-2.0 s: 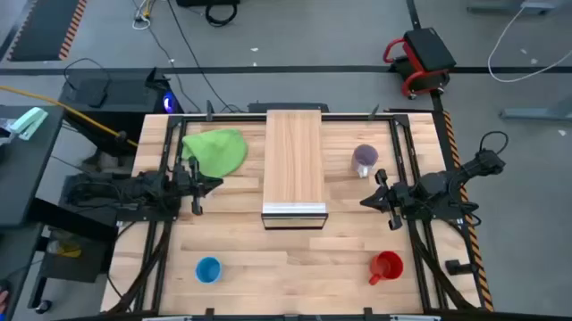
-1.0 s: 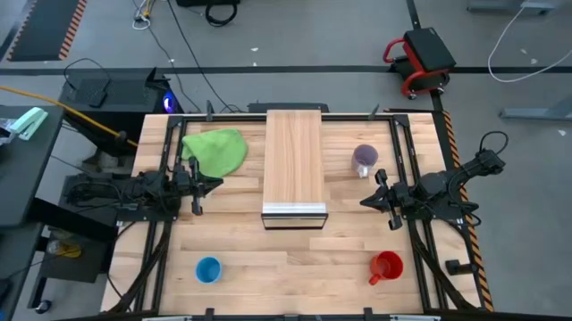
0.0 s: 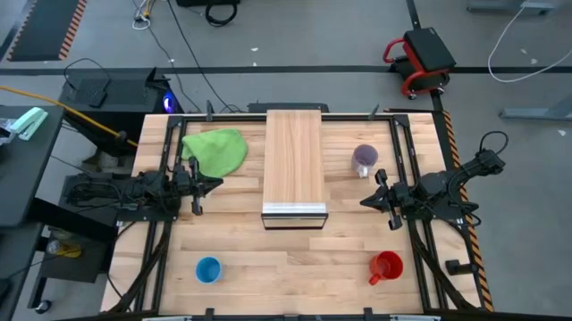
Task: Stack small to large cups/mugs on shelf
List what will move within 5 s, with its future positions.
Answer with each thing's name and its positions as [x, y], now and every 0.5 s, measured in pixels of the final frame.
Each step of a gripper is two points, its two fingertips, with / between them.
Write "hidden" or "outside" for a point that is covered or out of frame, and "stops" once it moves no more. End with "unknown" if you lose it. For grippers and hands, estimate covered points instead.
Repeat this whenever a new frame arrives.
blue plastic cup: [208, 269] [208, 269] [208, 269] [208, 269] [208, 269] [208, 269] [208, 269] [208, 269] [209, 269] [215, 267] [221, 265]
robot's left gripper: [224, 181]/[224, 182] [223, 178]/[223, 180] [210, 163]/[209, 164] [202, 155]/[201, 155] [194, 153]/[193, 154] [204, 185]/[204, 185] [180, 238]/[182, 240] [187, 255]/[193, 259] [191, 265]/[198, 268] [195, 270]/[203, 274] [200, 265]/[204, 266]
robot's right gripper: [360, 203]/[359, 202] [360, 203]/[359, 202] [361, 201]/[361, 200] [387, 179]/[386, 178] [387, 178]/[387, 178] [387, 179]/[387, 179] [389, 185]/[388, 184] [379, 192]/[378, 192] [369, 202]/[368, 202] [359, 209]/[359, 208] [359, 210]/[358, 209]

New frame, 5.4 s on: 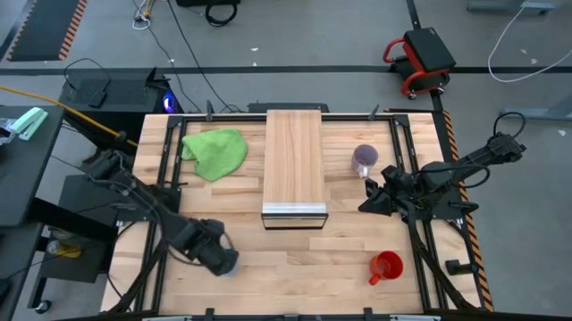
blue plastic cup: [226, 264] [249, 260] [271, 256] [281, 259] [274, 267] [273, 272] stops
robot's left gripper: [216, 257]/[216, 258] [252, 244]/[252, 244] [277, 245]/[277, 245] [274, 251]/[274, 251] [265, 258]/[265, 259] [264, 263]/[265, 264] [265, 263]/[266, 265] [264, 260]/[268, 264] [253, 251]/[257, 256] [221, 260]/[225, 263] [225, 270]/[229, 274]
robot's right gripper: [358, 210]/[358, 210] [358, 224]/[358, 224] [364, 237]/[364, 237] [363, 243]/[363, 243] [363, 243]/[363, 243] [364, 243]/[364, 243] [364, 243]/[364, 242] [364, 243]/[364, 243] [362, 244]/[362, 243] [375, 228]/[375, 226] [388, 233]/[390, 232]

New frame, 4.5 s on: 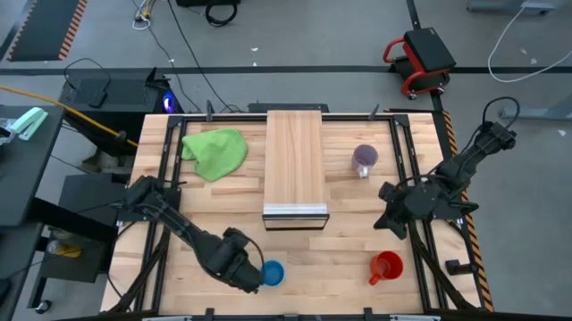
red mug: [386, 266] [386, 266] [386, 266] [386, 266] [386, 266] [386, 266] [384, 264] [376, 258] [371, 253] stops
robot's left gripper: [221, 260]/[225, 263] [225, 270]/[229, 274] [233, 270]/[236, 274] [240, 271]/[243, 274] [240, 270]/[243, 274] [240, 270]/[242, 274] [240, 270]/[243, 274] [240, 270]/[243, 274] [240, 270]/[242, 274] stops
robot's right gripper: [375, 228]/[375, 226] [388, 233]/[390, 232] [405, 249]/[408, 246] [403, 259]/[409, 255] [398, 263]/[404, 260] [409, 285]/[411, 283] [398, 282]/[398, 281] [383, 275]/[384, 274] [373, 273]/[374, 272] [388, 251]/[389, 250] [387, 251]/[393, 247]

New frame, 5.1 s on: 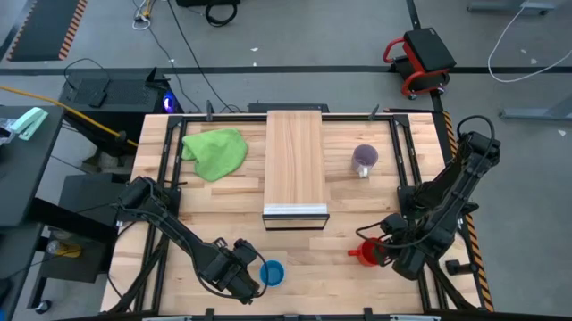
red mug: [371, 252] [371, 252] [369, 252] [367, 251] [365, 245] [363, 235] [341, 185] [318, 132] [304, 138] [296, 143] [297, 147]
robot's left gripper: [237, 267]/[240, 271] [237, 267]/[240, 271] [237, 266]/[240, 271] [237, 267]/[240, 271] [235, 264]/[237, 268] [231, 262]/[233, 264] [232, 262]/[232, 263] [234, 259]/[234, 260] [224, 254]/[224, 254] stops
robot's right gripper: [387, 250]/[393, 246] [385, 252]/[390, 249] [380, 248]/[386, 246] [379, 245]/[382, 245] [378, 251]/[379, 251] [379, 225]/[379, 225] [357, 177]/[357, 176] [323, 124]/[324, 124] [316, 130]/[317, 130] [309, 141]/[309, 140] [309, 140]/[309, 140]

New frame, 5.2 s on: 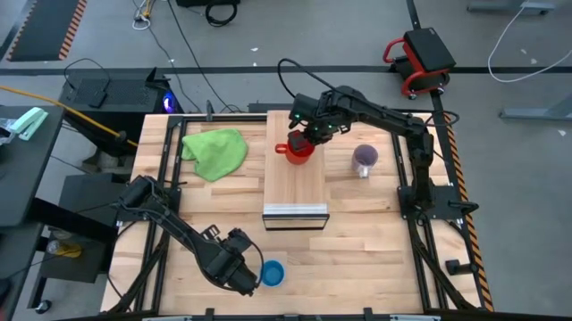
red mug: [298, 149] [298, 154] [295, 170] [295, 182] [297, 189] stops
robot's left gripper: [227, 250]/[228, 251] [230, 248]/[230, 248] [230, 248]/[230, 248] [230, 248]/[231, 248] [232, 247]/[232, 247] [233, 247]/[233, 247] [234, 246]/[235, 247] [234, 245]/[235, 247] [234, 246]/[235, 248] [259, 255]/[262, 260] [264, 259]/[268, 263]
robot's right gripper: [312, 143]/[312, 143] [312, 147]/[312, 147] [309, 163]/[309, 163] [309, 176]/[309, 176] [315, 187]/[315, 186] [314, 186]/[315, 185] [312, 185]/[316, 184] [315, 181]/[319, 179] [331, 191]/[335, 188] [354, 225]/[357, 221] [382, 224]/[385, 221]

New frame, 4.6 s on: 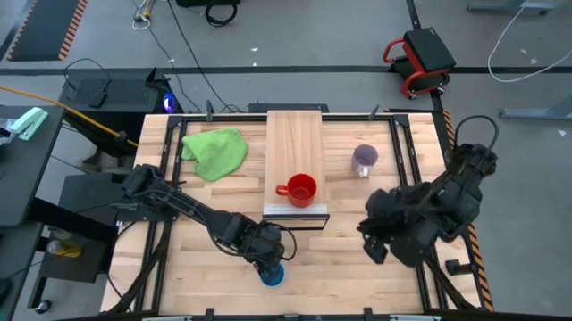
blue plastic cup: [272, 273] [272, 273] [272, 273] [272, 273] [271, 272] [268, 262] [260, 237] [252, 212] [254, 173] [263, 136] [276, 141]
robot's left gripper: [265, 258]/[268, 263] [265, 261]/[270, 266] [264, 263]/[269, 267] [263, 262]/[267, 267] [264, 265]/[264, 265] [263, 266]/[264, 267] [238, 259]/[238, 259] [242, 214]/[242, 214] [235, 158]/[235, 158] [251, 132]/[251, 132] [267, 135]/[267, 135]
robot's right gripper: [359, 229]/[362, 225] [385, 224]/[387, 221] [383, 229]/[386, 226] [380, 232]/[383, 229] [379, 232]/[382, 230] [379, 232]/[382, 229] [379, 232]/[381, 229] [380, 233]/[382, 230] [381, 234]/[383, 230] [374, 226]/[377, 223] [370, 219]/[372, 216]

